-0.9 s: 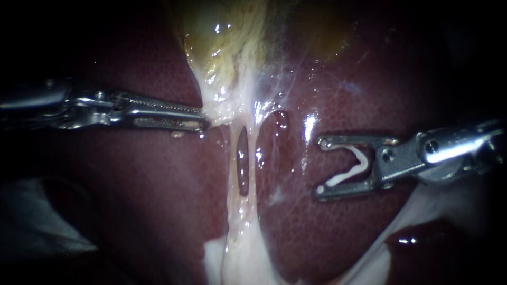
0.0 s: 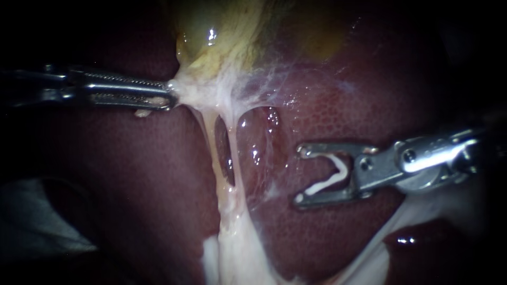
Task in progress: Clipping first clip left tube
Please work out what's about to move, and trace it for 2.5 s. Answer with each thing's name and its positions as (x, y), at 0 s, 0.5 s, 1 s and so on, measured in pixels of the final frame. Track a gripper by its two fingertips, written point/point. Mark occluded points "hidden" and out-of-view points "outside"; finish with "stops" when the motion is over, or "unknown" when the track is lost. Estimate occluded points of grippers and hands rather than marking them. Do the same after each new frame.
white surgical clip: (327, 173) (271, 190) (246, 192) (242, 193) (231, 204) (219, 215)
right gripper: (299, 150)/(297, 201) (248, 168)/(242, 216) (226, 173)/(220, 216) (223, 176)/(218, 215) (207, 192)/(206, 224) (190, 207)/(193, 233)

